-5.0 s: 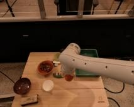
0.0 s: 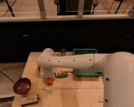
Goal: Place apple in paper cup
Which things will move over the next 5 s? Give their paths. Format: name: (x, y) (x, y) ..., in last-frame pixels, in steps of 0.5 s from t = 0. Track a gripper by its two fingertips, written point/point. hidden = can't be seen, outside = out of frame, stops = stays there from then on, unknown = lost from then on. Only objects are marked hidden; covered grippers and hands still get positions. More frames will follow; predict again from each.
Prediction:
red apple: (49, 81) (49, 81) (49, 81) (49, 81) (49, 81) (50, 82) (50, 83) (50, 85) stops
robot's right gripper: (47, 83)/(46, 83) (48, 82)/(46, 83) (48, 82)/(46, 83) (48, 82)/(46, 83) (48, 82)/(46, 83) (51, 81)/(42, 85) (54, 80)/(38, 86) (53, 80)/(38, 87) stops

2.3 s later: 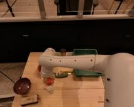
red apple: (49, 81) (50, 83) (50, 84) (50, 86) stops
robot's right gripper: (50, 82)/(44, 84) (54, 80)/(39, 85) (53, 80)/(38, 86) stops

